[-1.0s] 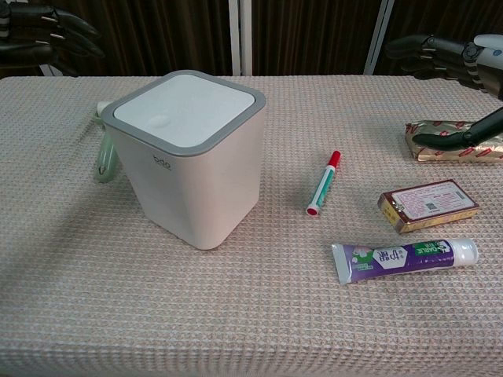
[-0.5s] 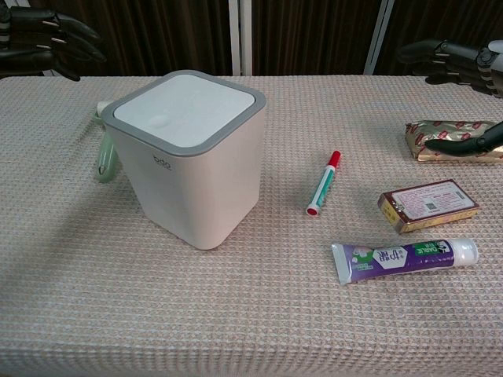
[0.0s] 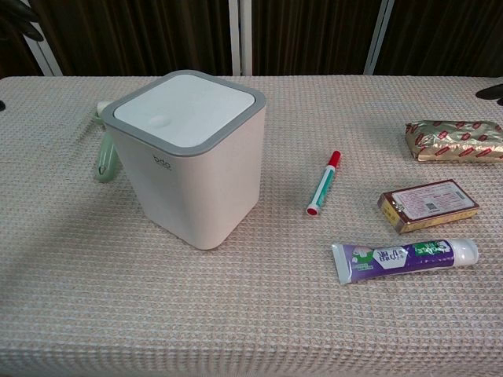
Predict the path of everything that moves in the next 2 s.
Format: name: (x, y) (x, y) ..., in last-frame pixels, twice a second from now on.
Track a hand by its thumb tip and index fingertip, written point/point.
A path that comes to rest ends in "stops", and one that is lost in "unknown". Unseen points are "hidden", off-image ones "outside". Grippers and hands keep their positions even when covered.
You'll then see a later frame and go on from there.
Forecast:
white trash bin lid: (185, 110) (185, 110) (185, 110) (189, 102) (213, 64)
left robot hand: (4, 106)/(42, 39) (56, 191)/(105, 100) (108, 190)/(151, 113) (122, 187)/(160, 122) outside

